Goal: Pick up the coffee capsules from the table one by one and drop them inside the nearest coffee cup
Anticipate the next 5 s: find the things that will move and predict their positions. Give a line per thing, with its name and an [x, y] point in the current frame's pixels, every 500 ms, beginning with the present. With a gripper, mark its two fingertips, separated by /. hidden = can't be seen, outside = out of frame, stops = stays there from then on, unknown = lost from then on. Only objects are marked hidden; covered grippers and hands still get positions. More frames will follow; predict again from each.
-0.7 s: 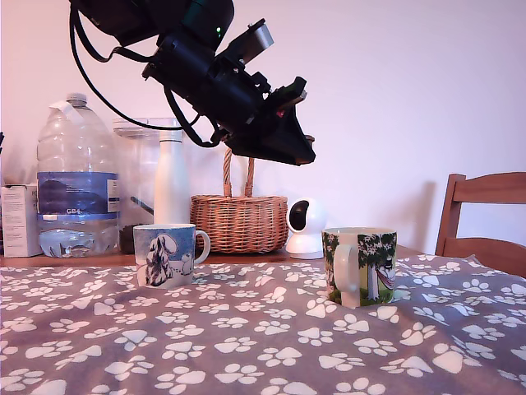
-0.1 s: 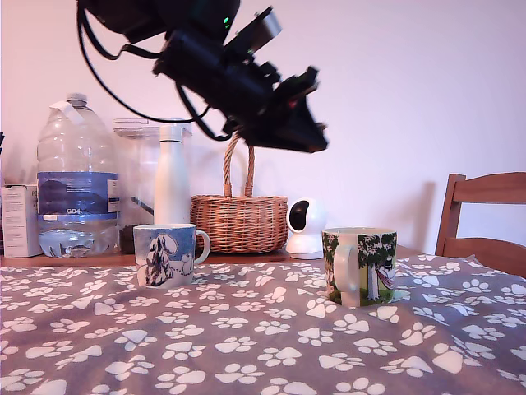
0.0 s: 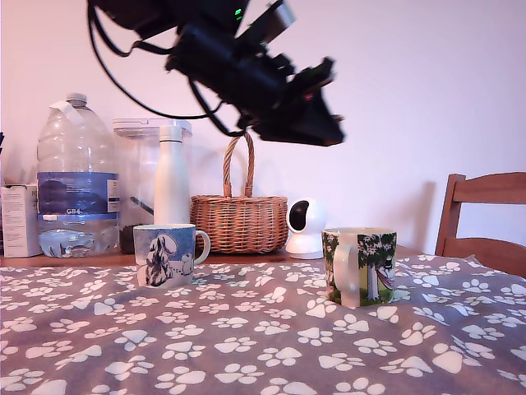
brown coffee capsule: [331, 131] [343, 146] [352, 158] [365, 190] [363, 205] hidden hidden hidden hidden hidden hidden
black robot gripper: [330, 144]/[342, 140] [342, 159]/[355, 156] [351, 171]/[363, 168] [363, 205]/[375, 201] [359, 220]/[372, 216] [347, 221]/[374, 220] [343, 221]/[382, 220] [366, 204]/[383, 203] [352, 122]/[359, 120] [237, 94]/[242, 91] [141, 91]/[146, 87]

